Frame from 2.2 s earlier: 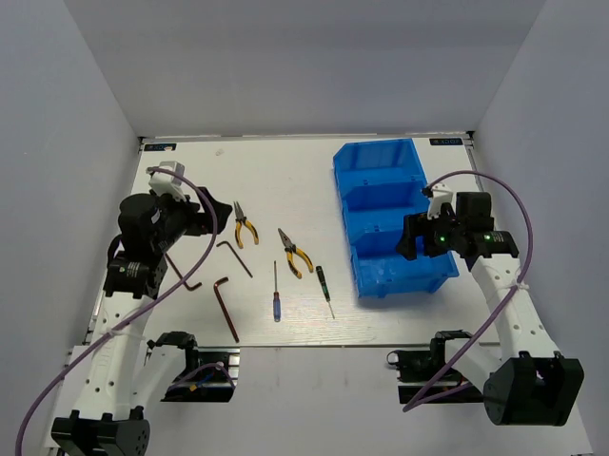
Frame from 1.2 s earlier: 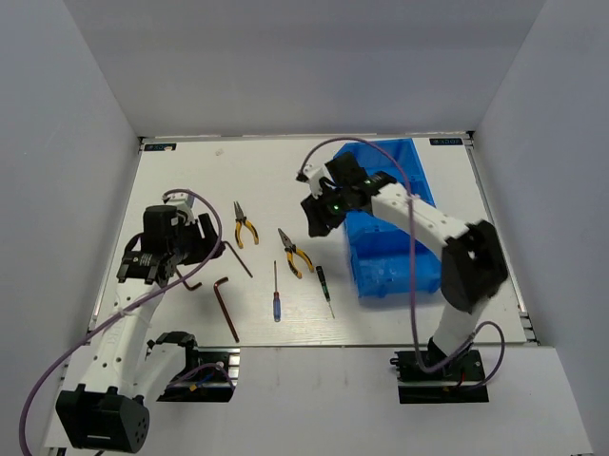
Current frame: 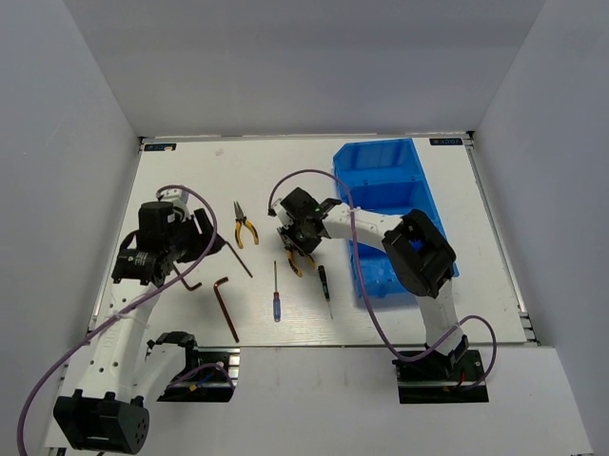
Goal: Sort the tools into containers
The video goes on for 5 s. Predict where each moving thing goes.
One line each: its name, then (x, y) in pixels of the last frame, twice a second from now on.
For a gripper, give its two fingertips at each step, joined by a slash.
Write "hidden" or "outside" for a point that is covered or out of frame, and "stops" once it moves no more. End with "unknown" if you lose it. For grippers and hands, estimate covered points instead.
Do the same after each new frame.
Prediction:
yellow-handled combination pliers: (296, 252) (313, 205) (340, 160) (379, 160) stops
yellow-handled needle-nose pliers: (244, 225) (244, 225) (244, 225) (244, 225) (244, 223) (258, 211) (324, 149) (352, 160) (357, 167) stops
robot's left gripper: (202, 247)/(223, 241) (215, 241)/(234, 236) (226, 236)/(244, 234) (229, 238)/(247, 236) (231, 235)/(242, 234) (252, 216)/(252, 216) (322, 153)/(322, 153) (351, 161)/(351, 161) (353, 155)/(362, 156) (262, 218)/(281, 218) (247, 262)/(268, 260)
robot's right gripper: (304, 251)/(304, 251) (300, 219)/(302, 218) (357, 150)/(359, 148) (384, 168)/(386, 167) (374, 167)/(392, 159) (385, 176)/(394, 172) (392, 198)/(392, 198) (393, 203)/(393, 203) (382, 208)/(388, 206) (325, 262)/(329, 257) (325, 274)/(337, 264)

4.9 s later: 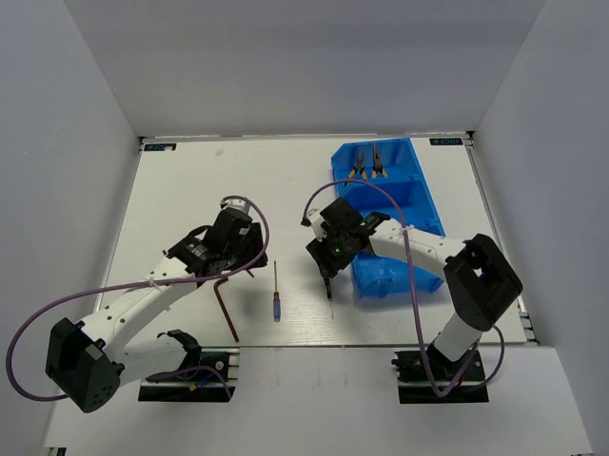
black and green screwdriver: (328, 289) (332, 290) (327, 262) (355, 201) (380, 221) hidden hidden hidden hidden hidden hidden
blue-handled screwdriver: (276, 294) (276, 294) (276, 294) (276, 293) (280, 292) (293, 283) (345, 235) (372, 219) (373, 223) hidden hidden
robot's left gripper: (245, 260)/(266, 258) (253, 269)/(274, 268) (257, 294)/(274, 294) (267, 301)/(287, 302) (276, 302)/(293, 303) (290, 301)/(290, 301) (351, 223)/(353, 224) (377, 189)/(379, 190) (364, 196)/(377, 202) (235, 264)/(247, 258) (217, 283)/(233, 276)
robot's right gripper: (323, 275)/(334, 264) (325, 280)/(334, 274) (324, 269)/(325, 268) (351, 191)/(353, 189) (381, 217)/(391, 193) (381, 200)/(397, 176) (399, 210)/(399, 210) (403, 222)/(409, 218) (395, 225)/(405, 217) (333, 262)/(337, 255) (252, 264)/(260, 254)

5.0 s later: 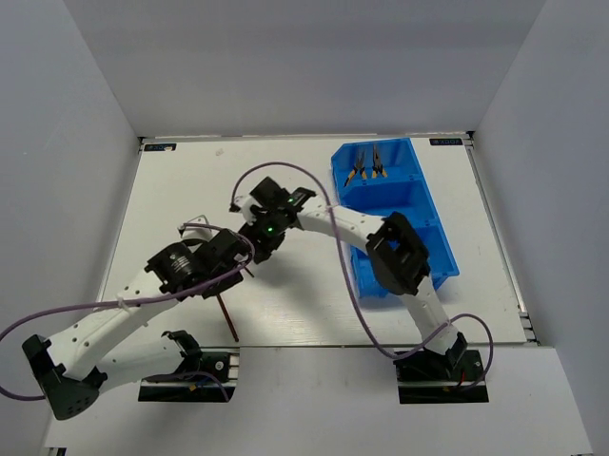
small hex key: (235, 258) (235, 258) (239, 255) (240, 253) (240, 253) (240, 253) (240, 253) (248, 252) (283, 243) (306, 229) (375, 250)
robot's left gripper: (218, 284)/(234, 276) (209, 274)/(225, 265) (207, 272)/(222, 264) (205, 274)/(221, 265) (206, 275)/(221, 267) (207, 275)/(223, 267) (208, 276)/(224, 269) (206, 284)/(222, 277) (214, 299)/(229, 292) (218, 316)/(232, 309) (220, 324)/(234, 318)
robot's right gripper: (256, 262)/(263, 252) (230, 280)/(237, 269) (234, 267)/(240, 257) (235, 261)/(239, 253) (241, 250)/(246, 242) (242, 257)/(247, 249) (243, 260)/(246, 254) (247, 260)/(247, 260) (288, 245)/(288, 245) (310, 231)/(310, 231) (381, 248)/(381, 248)

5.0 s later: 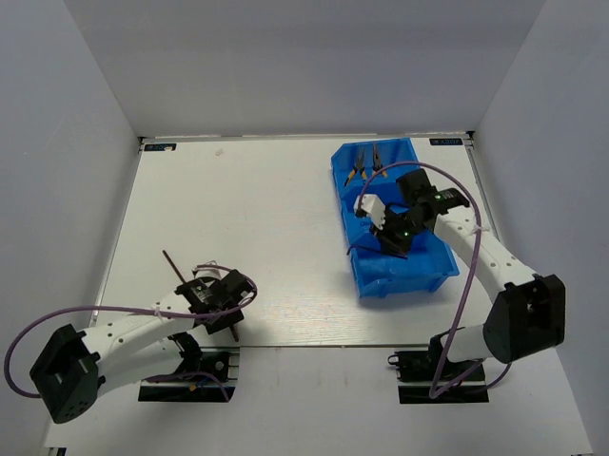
small hex key: (377, 251) (385, 268) stops
large hex key: (225, 308) (228, 304) (301, 241) (369, 232) (394, 240) (397, 266) stops
medium hex key: (181, 274) (181, 274) (181, 274) hidden (181, 274) hidden hidden (181, 274) (181, 273) (182, 272) (200, 259)
robot's left gripper: (221, 324)/(235, 318) (230, 316)/(231, 315) (293, 254)/(295, 254) (361, 240)/(362, 241) (382, 252)/(383, 254) (352, 230)/(363, 237) (204, 292)/(215, 281) (185, 288)/(198, 272) (177, 283)/(189, 272) (180, 280)/(186, 274) (198, 264)/(198, 264)
robot's right gripper: (383, 251)/(383, 251) (387, 264)/(395, 243) (387, 250)/(400, 233) (411, 217)/(432, 207) (421, 210)/(444, 203) (415, 209)/(433, 203) (395, 220)/(404, 216) (388, 225)/(397, 220) (391, 226)/(400, 221) (397, 225)/(406, 221) (391, 228)/(409, 219)

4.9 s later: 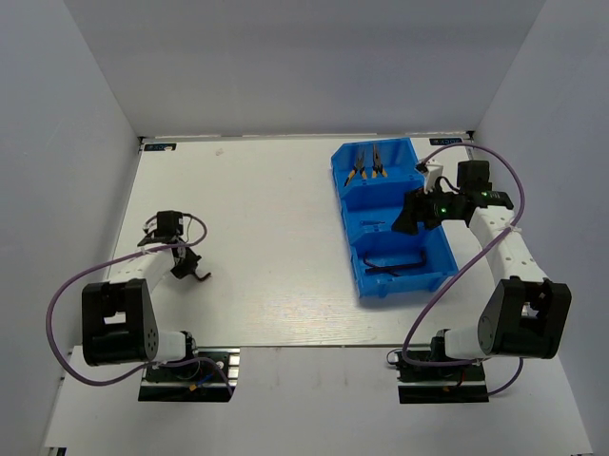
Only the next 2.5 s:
medium hex key: (188, 265) (298, 207) (379, 221) (386, 247) (388, 256) (388, 256)
robot's left gripper: (191, 270)/(191, 270) (283, 199)/(283, 199) (377, 227)/(377, 227) (376, 244)/(381, 249) (350, 218)/(368, 235) (254, 234)/(284, 237)
robot's right gripper: (392, 227)/(410, 219) (400, 221)/(400, 221) (427, 205)/(427, 205) (434, 202)/(438, 202) (419, 213)/(435, 210) (420, 221)/(446, 219)

